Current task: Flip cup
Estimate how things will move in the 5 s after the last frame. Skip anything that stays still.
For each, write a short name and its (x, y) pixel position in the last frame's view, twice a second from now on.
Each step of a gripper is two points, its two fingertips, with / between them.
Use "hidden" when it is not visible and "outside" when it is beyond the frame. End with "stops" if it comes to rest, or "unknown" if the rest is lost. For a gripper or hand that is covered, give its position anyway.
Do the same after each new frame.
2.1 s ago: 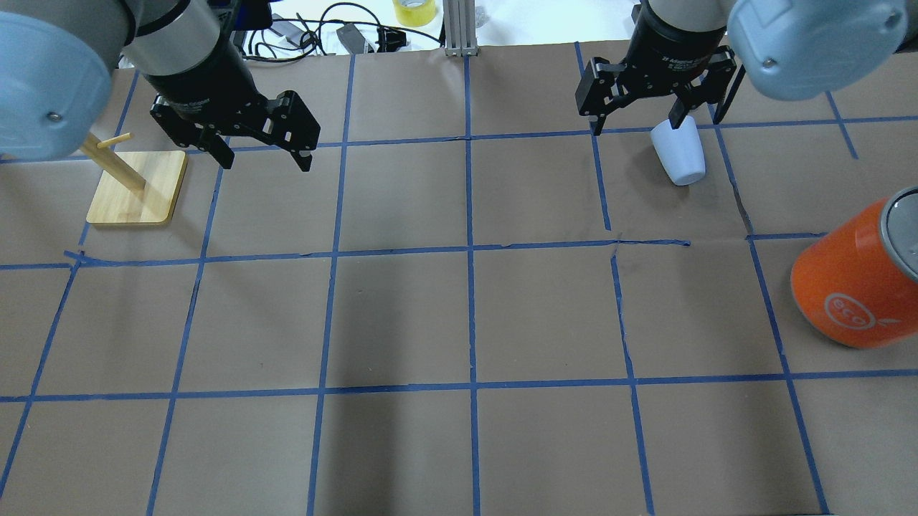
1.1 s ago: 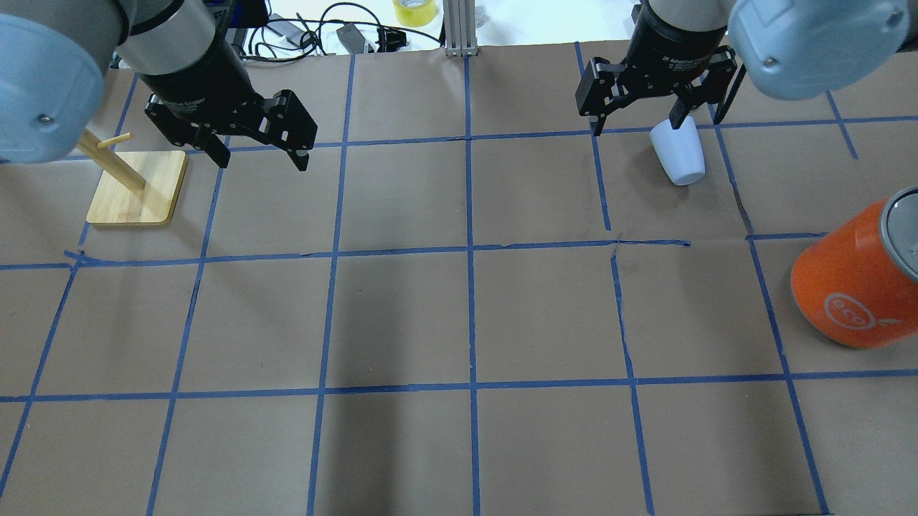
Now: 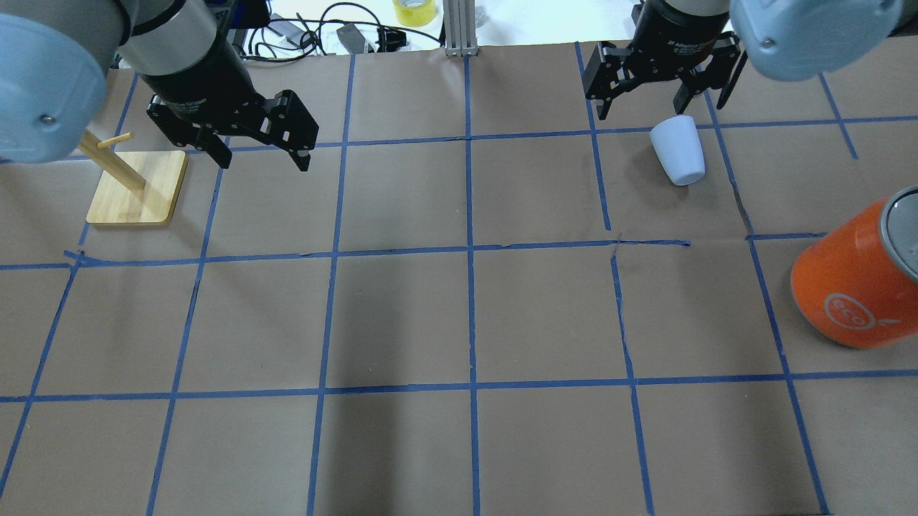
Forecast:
pale blue cup: (678, 151) (678, 151) (678, 150) (665, 146) (653, 143) (638, 138) (547, 143) (472, 168) (432, 196) (427, 212) (430, 212)
robot's right gripper: (606, 111)/(677, 106) (660, 98)/(717, 92) (676, 123)/(724, 117) (662, 142)/(707, 138) (661, 150)/(699, 147) (617, 133)/(655, 123) (525, 150)/(548, 119) (460, 189)/(458, 149) (439, 220)/(427, 182) (437, 231)/(425, 192) (443, 227)/(430, 182)

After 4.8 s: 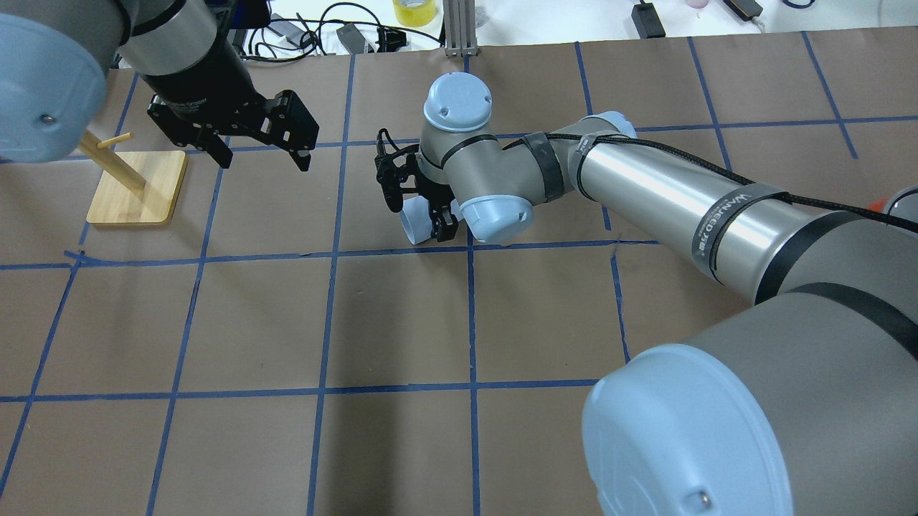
pale blue cup: (429, 212) (430, 211) (430, 211) (430, 211) (430, 211) (430, 211) (430, 211) (430, 211) (432, 210) (428, 192) (403, 157)
robot's left gripper: (233, 163)/(305, 165) (242, 167)/(311, 167) (242, 162)/(307, 155) (275, 148)/(325, 129) (344, 179)/(379, 156) (371, 204)/(399, 179) (392, 213)/(416, 178) (404, 212)/(425, 173) (421, 201)/(429, 186) (423, 178)/(425, 174) (403, 137)/(405, 133)
robot's right gripper: (440, 232)/(427, 188) (469, 208)/(457, 158) (574, 170)/(574, 113) (650, 173)/(678, 119) (645, 160)/(708, 131) (654, 146)/(735, 145) (681, 158)/(767, 157) stops

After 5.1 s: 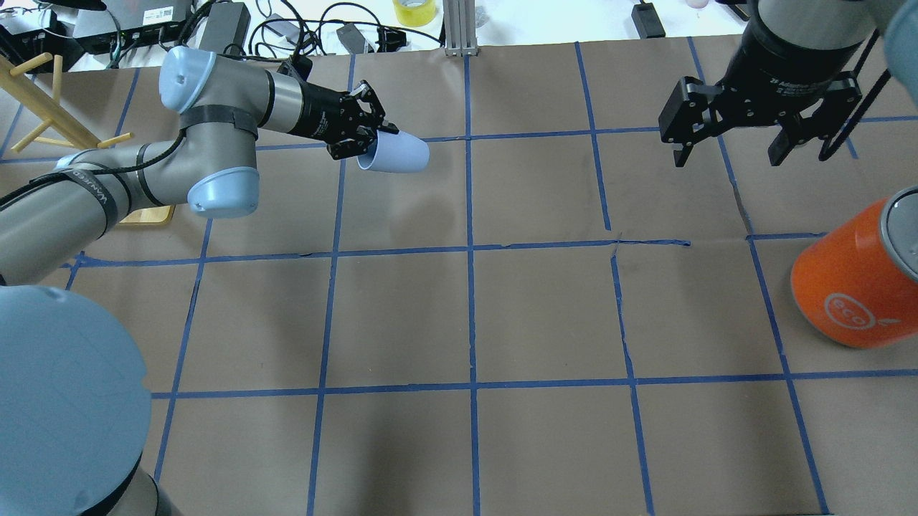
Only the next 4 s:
pale blue cup: (393, 152) (326, 156) (292, 159) (277, 160) (264, 163) stops
robot's left gripper: (394, 134)/(396, 130) (339, 138)/(343, 136) (295, 152)/(299, 152) (287, 158)/(291, 158) (278, 161)/(282, 162) (282, 164)/(300, 168) (273, 148)/(321, 159) (226, 137)/(287, 149) (197, 138)/(270, 152)

